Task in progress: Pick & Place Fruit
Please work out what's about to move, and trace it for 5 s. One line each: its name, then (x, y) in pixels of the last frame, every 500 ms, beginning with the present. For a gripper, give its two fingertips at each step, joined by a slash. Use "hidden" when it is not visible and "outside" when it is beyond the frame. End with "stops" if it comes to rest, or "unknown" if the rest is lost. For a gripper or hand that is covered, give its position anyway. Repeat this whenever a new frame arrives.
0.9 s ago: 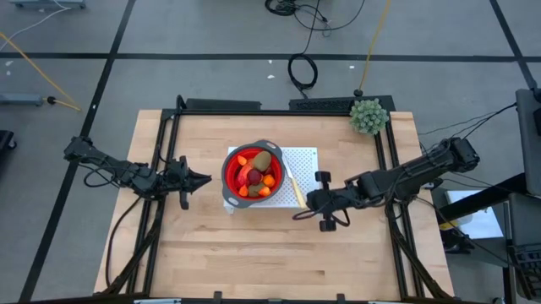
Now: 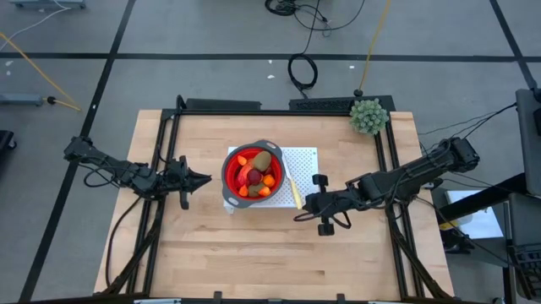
robot's right gripper: (303, 208)/(303, 208) (304, 207)/(304, 207) (302, 208)/(302, 208) (296, 207)/(296, 207) (294, 206)/(294, 206) (291, 207)/(291, 207) (294, 206)/(294, 206) (316, 205)/(316, 205) (337, 197)/(337, 197) (351, 190)/(351, 190) (351, 206)/(351, 206)

